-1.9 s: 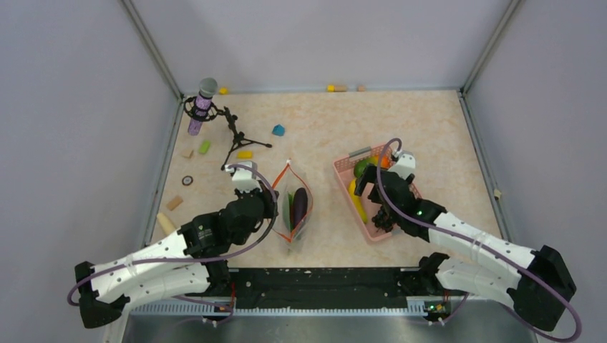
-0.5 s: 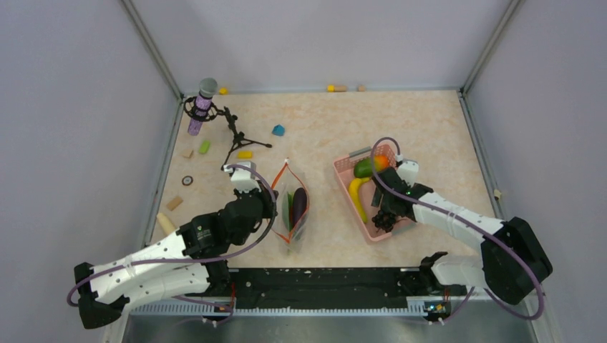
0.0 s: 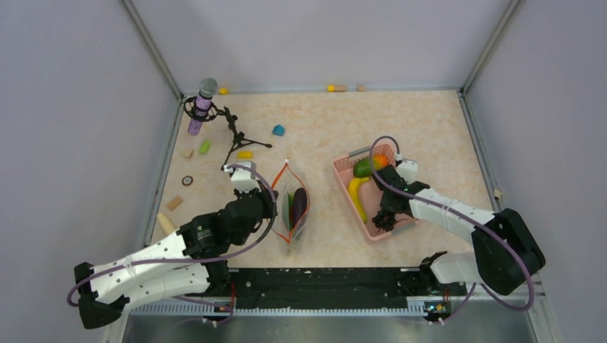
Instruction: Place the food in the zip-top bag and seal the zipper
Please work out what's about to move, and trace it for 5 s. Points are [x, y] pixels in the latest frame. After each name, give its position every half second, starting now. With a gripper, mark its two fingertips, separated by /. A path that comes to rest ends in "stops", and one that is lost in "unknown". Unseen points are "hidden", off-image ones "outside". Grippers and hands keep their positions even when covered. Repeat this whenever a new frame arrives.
bunch of dark grapes: [384, 218] [386, 207] [390, 175] [349, 156] [306, 169] [289, 181] [289, 192] [290, 203] [290, 209] stops
robot's right gripper: [389, 203]/[393, 204] [393, 192]/[394, 192] [395, 168]/[396, 168] [351, 150]/[351, 149] [298, 168]/[299, 167] [290, 177]/[291, 176] [286, 192]/[294, 178] [287, 191]/[300, 171] [320, 168]/[345, 165] [369, 163]/[395, 175] [377, 172]/[401, 187]

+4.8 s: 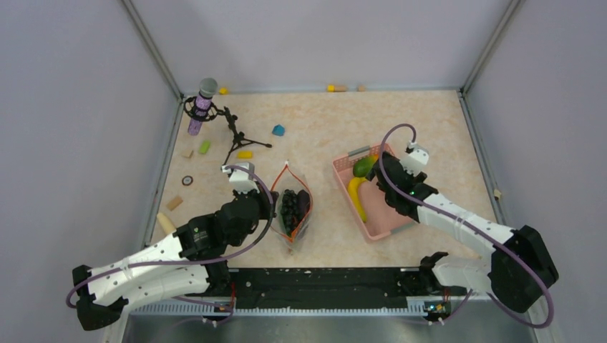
red tomato: hidden hidden hidden hidden [376, 179] [336, 173] [302, 194] [295, 194] [296, 228] [297, 236] [298, 238]
robot's right gripper: [376, 170]/[400, 184] [379, 175]/[403, 190] [382, 178]/[402, 191] [384, 179]/[399, 189] [370, 170]/[385, 175] [329, 175]/[339, 170] [293, 205]/[300, 190] [285, 204]/[294, 189] [284, 202]/[297, 183] [285, 196]/[303, 177] [329, 161]/[354, 163]

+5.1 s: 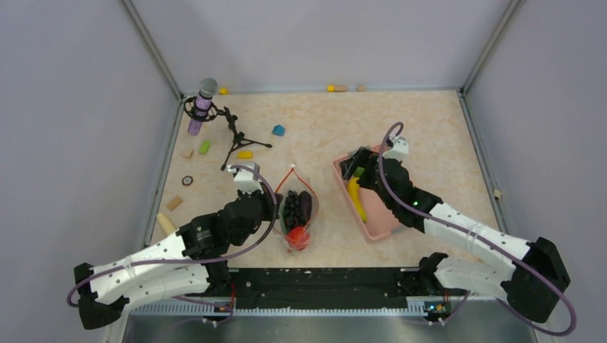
yellow banana: [357, 198] [357, 198] [355, 199] [361, 205] [368, 210] [373, 198] [344, 190] [308, 186] [279, 185] [284, 196] [293, 200]
robot's right gripper: [341, 163]/[366, 169] [350, 173]/[375, 183] [350, 181]/[373, 189] [353, 185]/[370, 192] [364, 191]/[372, 196] [369, 173]/[377, 178] [341, 154]/[348, 154] [290, 170]/[294, 163] [270, 188]/[273, 181] [272, 197]/[278, 192] [284, 197]/[294, 193]

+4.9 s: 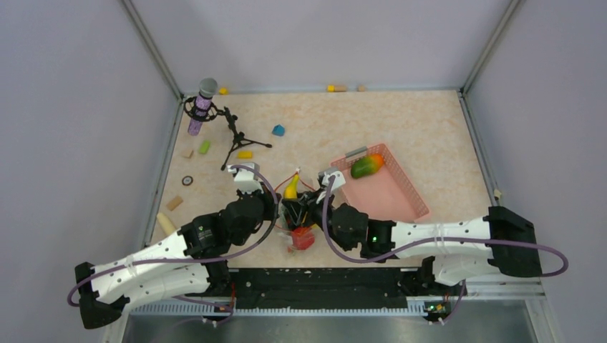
yellow banana: [292, 197] [298, 219] stops
green and orange mango: [367, 166] [367, 166] [367, 166] [367, 166] [367, 166] [367, 166] [367, 166] [369, 168] [368, 165] [349, 166] [314, 187]
robot's right gripper: [284, 198]/[292, 194] [278, 197]/[299, 188] [272, 194]/[301, 178] [313, 153]/[343, 150] [361, 149]/[386, 161] [365, 157]/[385, 172] [361, 159]/[378, 174] [365, 160]/[376, 171] [370, 158]/[381, 168] [335, 163]/[346, 161] [292, 196]/[301, 183]

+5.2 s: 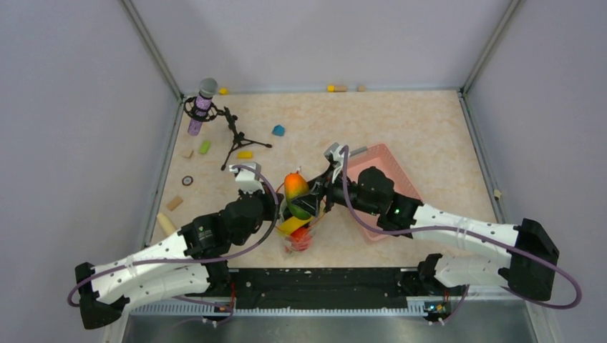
clear zip-top bag with orange zipper: [300, 211] [300, 211] [297, 211] [290, 210] [292, 206] [298, 201] [304, 195] [304, 196] [305, 196] [309, 192] [312, 190]
bunch of dark grapes: [292, 210] [291, 210] [289, 210] [284, 210] [286, 208] [292, 207] [298, 205] [297, 206] [299, 207] [304, 205] [307, 204]
red tomato: [300, 239] [299, 239] [296, 238] [286, 237] [292, 228] [307, 216] [321, 205] [323, 203] [326, 200] [329, 192] [331, 187]
yellow banana: [298, 222] [298, 222] [297, 220] [291, 219] [292, 214] [298, 206] [305, 196] [307, 194] [310, 193] [314, 191] [316, 188]
robot's left gripper: [281, 195]/[281, 195] [281, 195]/[281, 195] [277, 194]/[277, 194] [268, 183]/[268, 183] [271, 183]/[271, 183] [277, 188]/[279, 187] [278, 194]/[299, 198] [236, 181]/[263, 182] [257, 183]/[284, 190] [285, 185]/[306, 196] [293, 184]/[313, 195]
robot's right gripper: [291, 199]/[301, 186] [288, 204]/[302, 186] [314, 208]/[326, 190] [306, 234]/[314, 211] [294, 219]/[311, 202] [297, 190]/[298, 189] [299, 168]/[300, 168] [303, 178]/[303, 177] [305, 175]/[305, 175] [297, 168]/[297, 167] [297, 168]/[296, 156]

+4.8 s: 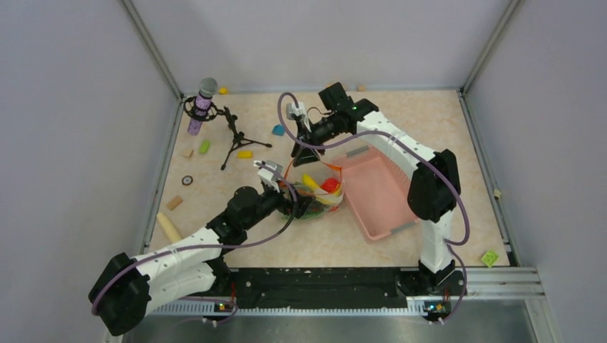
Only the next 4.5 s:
clear zip-top bag with orange zipper: [312, 190] [311, 190] [309, 192] [309, 194] [313, 201] [316, 208] stops
bunch of dark grapes: [307, 204] [307, 204] [299, 203] [300, 205] [301, 215] [302, 224] stops
yellow banana: [317, 188] [316, 188] [318, 192] [320, 197] [323, 200] stops
green and orange mango: [300, 194] [301, 197] [298, 194] [298, 197] [304, 207] [310, 217] stops
slim green cucumber: [305, 213] [304, 214] [303, 214] [303, 215] [307, 224] [312, 234] stops
robot's left gripper: [295, 185]/[314, 196] [277, 184]/[298, 191] [238, 186]/[261, 181] [241, 187]/[265, 184] [274, 193]/[294, 206] [286, 196]/[301, 213] [286, 193]/[299, 209] [289, 193]/[300, 206] stops
robot's right gripper: [293, 166]/[292, 158] [309, 161]/[314, 142] [285, 192]/[290, 171] [293, 186]/[294, 183] [305, 201]/[305, 201] [306, 205]/[306, 205] [305, 205]/[305, 204] [305, 207]/[305, 206] stops

